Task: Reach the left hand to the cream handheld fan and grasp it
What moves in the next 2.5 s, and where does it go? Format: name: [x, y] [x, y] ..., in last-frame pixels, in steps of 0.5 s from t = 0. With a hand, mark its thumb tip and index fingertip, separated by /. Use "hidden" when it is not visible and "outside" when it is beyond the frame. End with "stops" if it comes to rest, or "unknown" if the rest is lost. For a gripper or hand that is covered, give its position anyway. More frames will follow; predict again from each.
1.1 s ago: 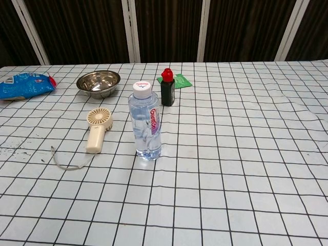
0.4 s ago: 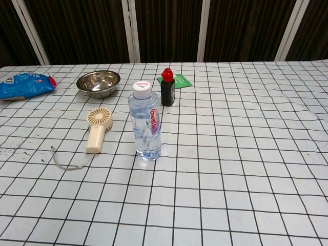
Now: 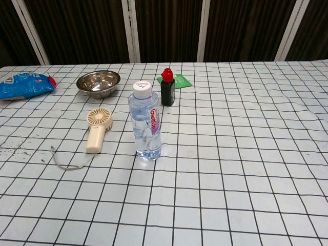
left robot hand: outside [34, 141]/[60, 106] [62, 147]/[83, 118] [75, 149]/[95, 122] [79, 151]/[98, 125] [79, 153]/[98, 127]

